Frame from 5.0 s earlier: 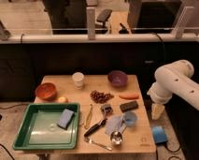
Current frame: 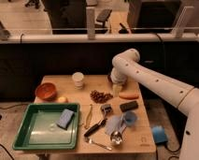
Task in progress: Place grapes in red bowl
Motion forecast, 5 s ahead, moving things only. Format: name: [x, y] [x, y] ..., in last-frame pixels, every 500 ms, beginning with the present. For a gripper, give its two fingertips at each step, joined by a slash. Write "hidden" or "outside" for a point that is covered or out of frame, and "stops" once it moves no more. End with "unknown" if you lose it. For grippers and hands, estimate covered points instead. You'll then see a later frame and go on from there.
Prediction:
robot's right gripper: [114, 94]/[110, 75] [113, 93]/[110, 75] [113, 92]/[110, 75] [112, 91]/[110, 74] [111, 90]/[109, 73] [110, 89]/[108, 73] [108, 89]/[106, 73] [105, 85]/[105, 77] [105, 82]/[104, 81] [103, 84]/[102, 81] [102, 93]/[100, 79]

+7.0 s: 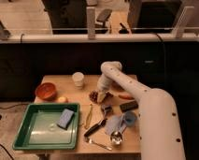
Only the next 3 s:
bunch of red grapes: [100, 97] [99, 96] [98, 94] [97, 92] [96, 91] [95, 89] [94, 87]
robot's right gripper: [97, 99]/[96, 93] [96, 95]/[96, 94] [96, 88]/[96, 87] [96, 84]/[96, 83] [95, 85]/[94, 84] [93, 85]/[93, 84] [92, 86]/[91, 84]

